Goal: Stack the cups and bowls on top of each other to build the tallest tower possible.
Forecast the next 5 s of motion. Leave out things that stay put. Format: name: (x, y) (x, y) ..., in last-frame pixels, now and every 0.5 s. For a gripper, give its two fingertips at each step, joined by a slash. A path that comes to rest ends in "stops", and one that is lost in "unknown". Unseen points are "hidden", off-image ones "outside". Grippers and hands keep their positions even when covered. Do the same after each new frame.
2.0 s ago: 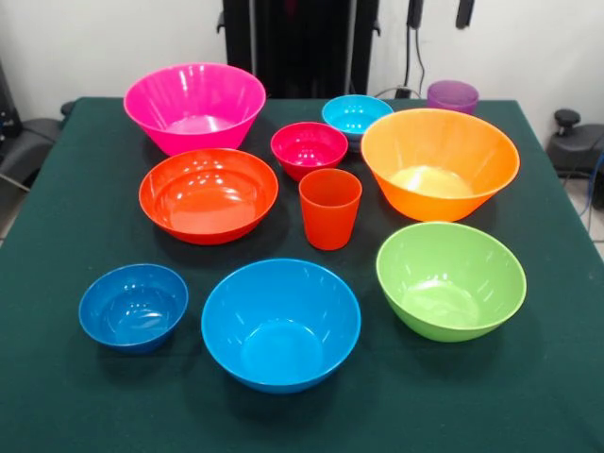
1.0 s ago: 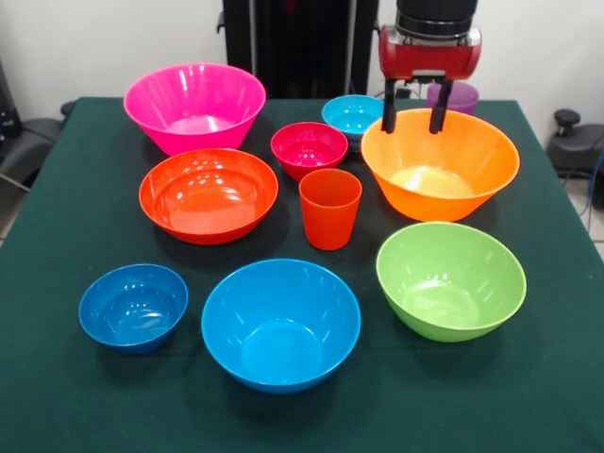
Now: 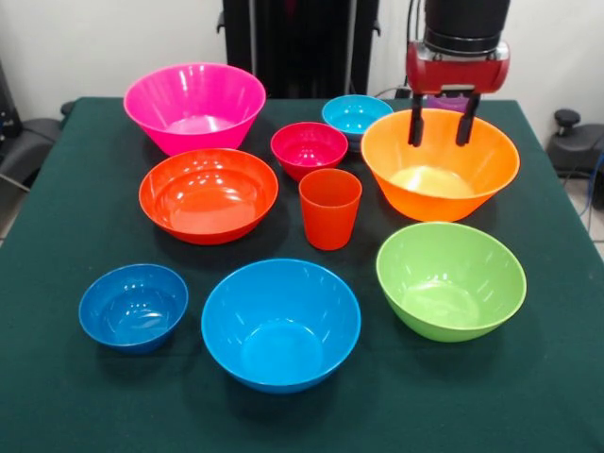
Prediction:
gripper: (460, 147)/(425, 147) (491, 145)/(456, 145) (484, 148)/(448, 148) (460, 152)/(423, 151) (455, 154)/(418, 152) (440, 157)/(401, 155) (409, 162)/(370, 160) (407, 164)/(368, 163) (393, 170)/(356, 168) (378, 189)/(342, 188) (378, 206)/(344, 205)

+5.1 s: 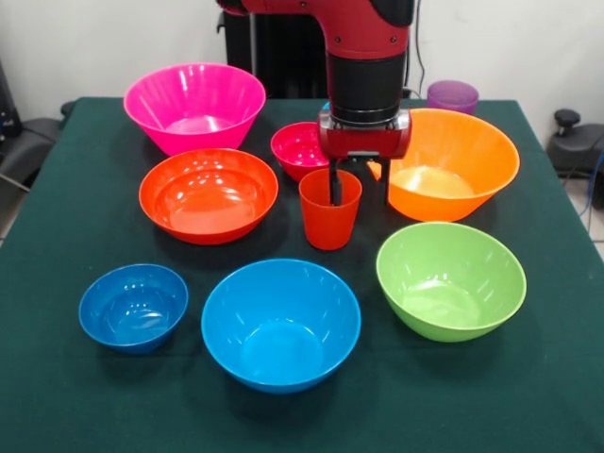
orange-red cup: (330, 209) (332, 209) (329, 206) (353, 185) (362, 160) (359, 155) (347, 161) (336, 189) (306, 224) (278, 244) (276, 270)
large blue bowl: (280, 325) (280, 325) (280, 325) (280, 325) (280, 325) (280, 325) (280, 325) (280, 325) (280, 325) (280, 322) (277, 309)
gripper: (379, 208)/(345, 208) (363, 212)/(362, 212) (360, 207)/(360, 207) (388, 186)/(388, 186) (397, 161)/(397, 161) (395, 157)/(395, 157) (386, 162)/(386, 162) (376, 196)/(376, 196) (343, 233)/(343, 233) (310, 253)/(310, 253) (313, 276)/(313, 276)

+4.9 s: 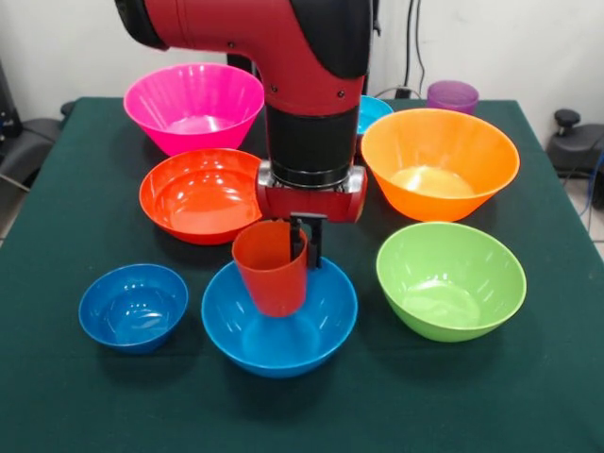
orange-red cup: (272, 267) (286, 275) (288, 277) (288, 278) (287, 278) (281, 278) (277, 280) (288, 282) stops
large blue bowl: (279, 313) (271, 298) (272, 294) stops
gripper: (307, 272)/(307, 272) (324, 280)/(324, 280) (322, 284)/(322, 284) (322, 285)/(322, 285) (322, 286)/(322, 286) (316, 286)/(316, 286) (308, 285)/(306, 285) (332, 289)/(294, 286) (336, 288)/(297, 285) (352, 269)/(308, 267) (390, 243)/(341, 241)

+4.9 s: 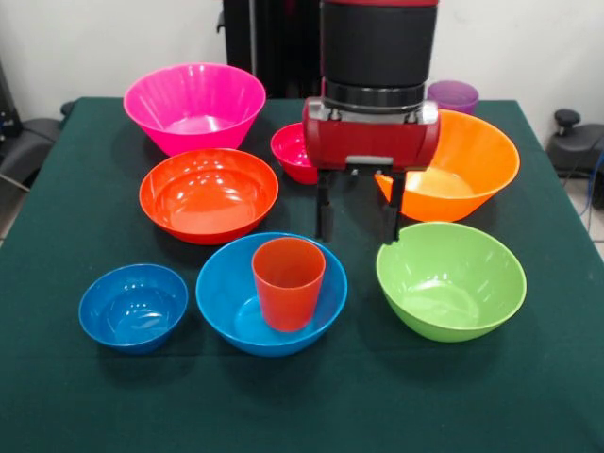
gripper: (383, 247)/(335, 244) (405, 226)/(356, 223) (406, 213)/(360, 210) (417, 209)/(372, 205) (414, 228)/(370, 224) (412, 235)/(370, 230) (409, 241)/(369, 237) (406, 257)/(367, 253) (403, 259)/(366, 256) (402, 267)/(365, 263) (392, 268)/(374, 267)

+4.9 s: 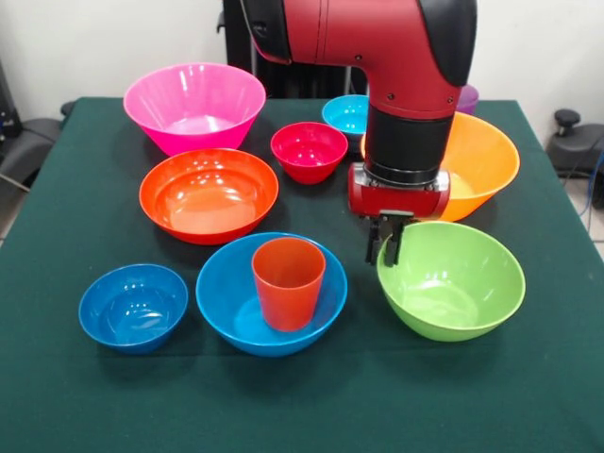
green bowl: (451, 281) (456, 281) (469, 261) (484, 236) (498, 215) (483, 193) (458, 169) (436, 162) (410, 170) (389, 180) (383, 191)
gripper: (392, 268)/(374, 267) (388, 270)/(387, 270) (403, 249)/(403, 249) (428, 208)/(428, 208) (436, 190)/(436, 190) (420, 165)/(420, 165) (386, 138)/(386, 138) (361, 131)/(361, 131) (333, 144)/(333, 144) (307, 155)/(307, 155) (307, 173)/(307, 173)

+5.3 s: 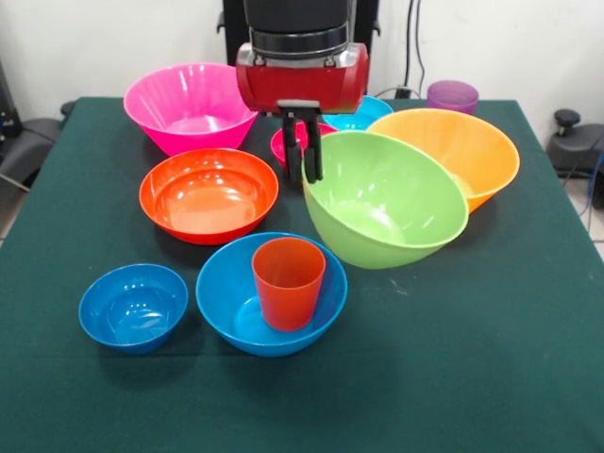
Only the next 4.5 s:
green bowl: (383, 199) (378, 206) (382, 207) (389, 206) (388, 206) (370, 207) (352, 206) (334, 206) (326, 206) (324, 206)
gripper: (305, 183)/(305, 183) (297, 193)/(297, 193) (305, 194)/(305, 194) (311, 193)/(311, 193) (306, 193)/(306, 193) (288, 192)/(288, 192) (268, 191)/(268, 191) (249, 191)/(249, 191) (242, 191)/(242, 191) (240, 192)/(240, 192)

